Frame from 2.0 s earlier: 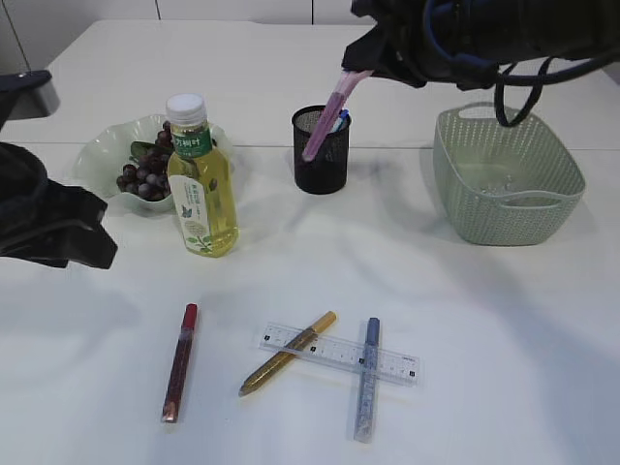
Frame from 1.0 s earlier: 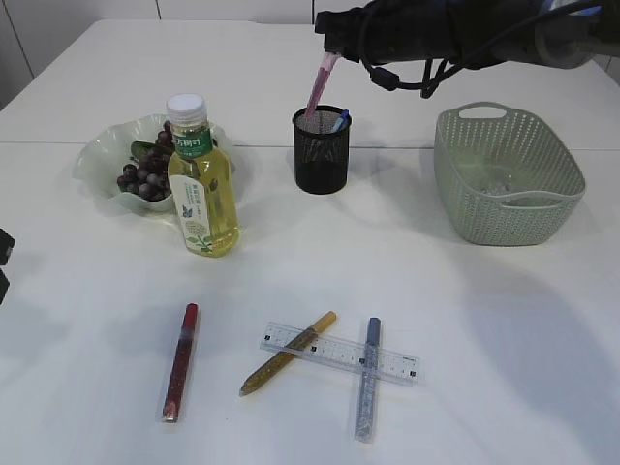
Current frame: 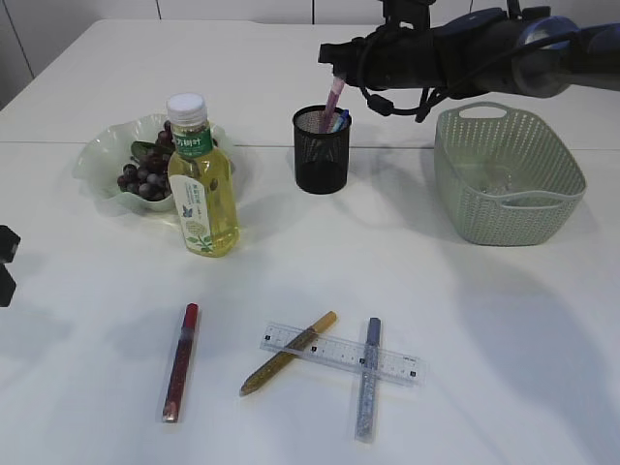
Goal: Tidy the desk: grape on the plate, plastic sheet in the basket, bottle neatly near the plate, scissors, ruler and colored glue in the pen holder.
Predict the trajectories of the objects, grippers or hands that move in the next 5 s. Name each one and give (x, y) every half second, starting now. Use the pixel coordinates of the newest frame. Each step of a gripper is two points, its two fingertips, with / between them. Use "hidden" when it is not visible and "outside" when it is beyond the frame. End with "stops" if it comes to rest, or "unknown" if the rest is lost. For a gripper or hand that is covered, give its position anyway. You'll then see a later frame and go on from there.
pink scissors: (329, 111) (325, 139) hidden hidden hidden hidden hidden hidden hidden (325, 139) (325, 139)
robot's left gripper: outside/(6, 292) outside/(9, 292) outside/(9, 293) outside outside outside outside outside stops
robot's right gripper: (338, 67)/(345, 68) (321, 68)/(342, 72) (327, 46)/(352, 52) (331, 134)/(360, 127) (296, 268)/(323, 249) (353, 360)/(370, 325) (333, 353)/(347, 312) (337, 350)/(349, 310) (324, 359)/(336, 313) (324, 374)/(335, 327) (324, 374)/(335, 330)

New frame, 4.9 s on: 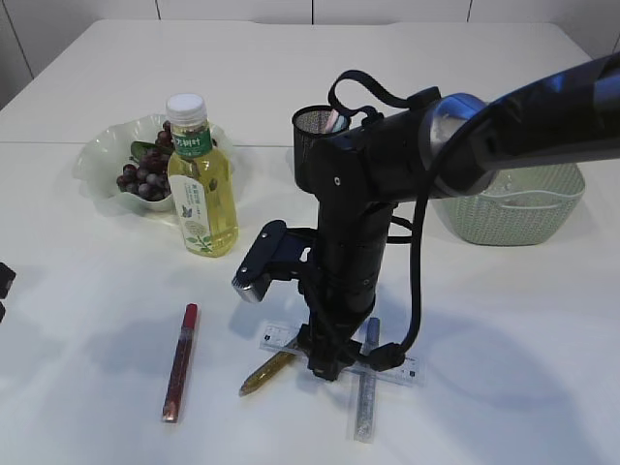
clear plastic ruler: (342, 356) (342, 355) (344, 354) (330, 317) (330, 161) (301, 67) (298, 21) (304, 48) (311, 76) (320, 112) (325, 130)
robot's right gripper: (324, 375)/(335, 329) (325, 367)/(333, 335) (326, 362)/(332, 338) (315, 326)/(326, 305) (315, 164)/(332, 157) (288, 55)/(305, 55) (288, 13)/(306, 12) (294, 28)/(311, 23) (298, 70)/(315, 64) (295, 71)/(318, 62) outside

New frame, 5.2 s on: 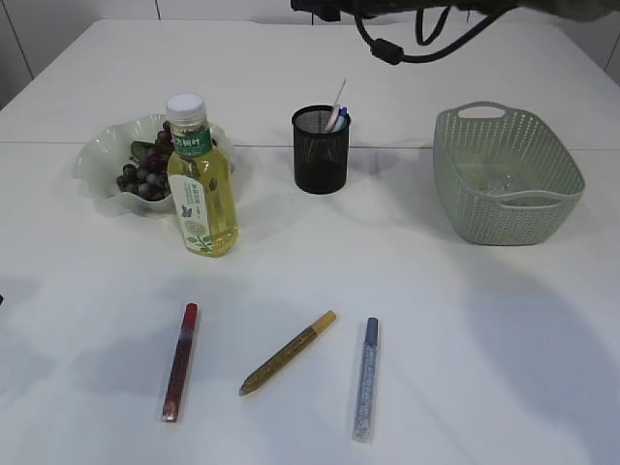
silver glitter glue pen: (367, 379) (367, 379) (367, 379) (367, 379) (367, 379) (367, 379) (367, 379) (370, 380) (332, 268) (334, 98) (310, 53)
robot's right gripper: outside outside (353, 130)/(393, 122) (385, 305)/(428, 301) (365, 323)/(406, 326) (356, 346)/(395, 350) (354, 358)/(392, 363) (367, 360)/(379, 362) (326, 265)/(337, 268) (328, 77)/(336, 81) (305, 32)/(312, 33)

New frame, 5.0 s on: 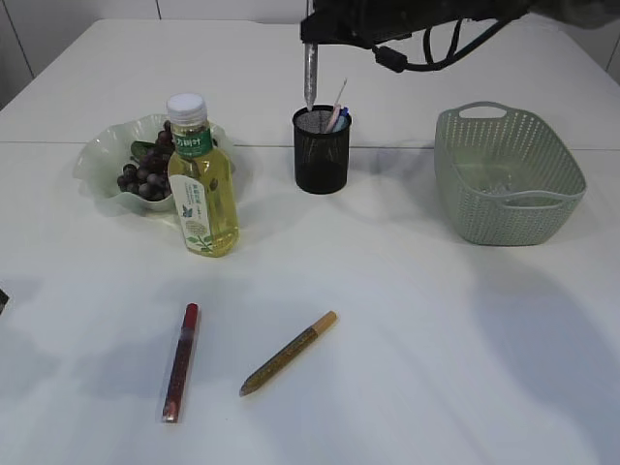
silver glitter glue pen: (310, 51) (313, 71) (317, 138) (316, 138) hidden hidden hidden hidden hidden hidden (316, 139)
robot's right gripper: (307, 33)/(314, 35) (307, 52)/(313, 51) (294, 73)/(317, 68) (307, 69)/(335, 70) (351, 88)/(383, 91) (285, 144)/(324, 137) (273, 285)/(319, 275) (265, 300)/(308, 315) (279, 326)/(310, 350) (277, 338)/(306, 363) (281, 349)/(304, 369)

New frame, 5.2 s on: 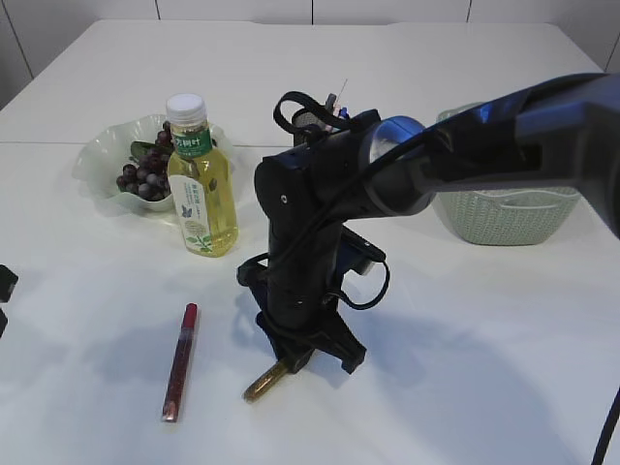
gold glitter glue pen: (289, 359) (307, 267) (325, 175) (317, 74) (305, 70) (312, 134) stops
robot's left gripper: outside outside outside outside outside outside outside outside outside (71, 349)/(104, 349) (121, 388)/(152, 385)
robot's right gripper: (287, 355)/(298, 364) (314, 298)/(325, 303) (319, 172)/(329, 174) (317, 56)/(326, 57) (305, 70)/(312, 68) (302, 74)/(322, 68) (313, 65)/(338, 64) (372, 40)/(401, 43) (377, 96)/(413, 92) (434, 213)/(470, 202) (478, 290)/(515, 275)

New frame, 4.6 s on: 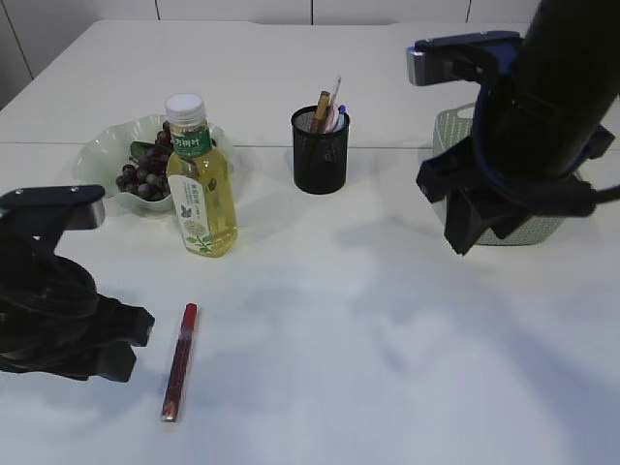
red glitter glue pen: (180, 362) (180, 362) (180, 363) (181, 363) (179, 363) (179, 358) (184, 337) (198, 297) (226, 228) (240, 209) (262, 204)
robot's left gripper: (93, 364)/(126, 364) (129, 394)/(160, 390) (156, 385)/(185, 381) (167, 384)/(196, 380) (162, 389)/(185, 386) (164, 391)/(178, 389) (163, 392)/(171, 391) (186, 329)/(194, 330) (216, 254)/(225, 254) (233, 249)/(242, 249) (263, 244)/(272, 244)
robot's right gripper: (458, 244)/(494, 232) (478, 288)/(514, 273) (477, 286)/(513, 271) (476, 285)/(512, 271) (476, 285)/(513, 271) (476, 285)/(512, 270) (476, 285)/(513, 270) (468, 285)/(502, 269) (324, 219)/(358, 221) (259, 150)/(292, 162) (243, 125)/(282, 143)

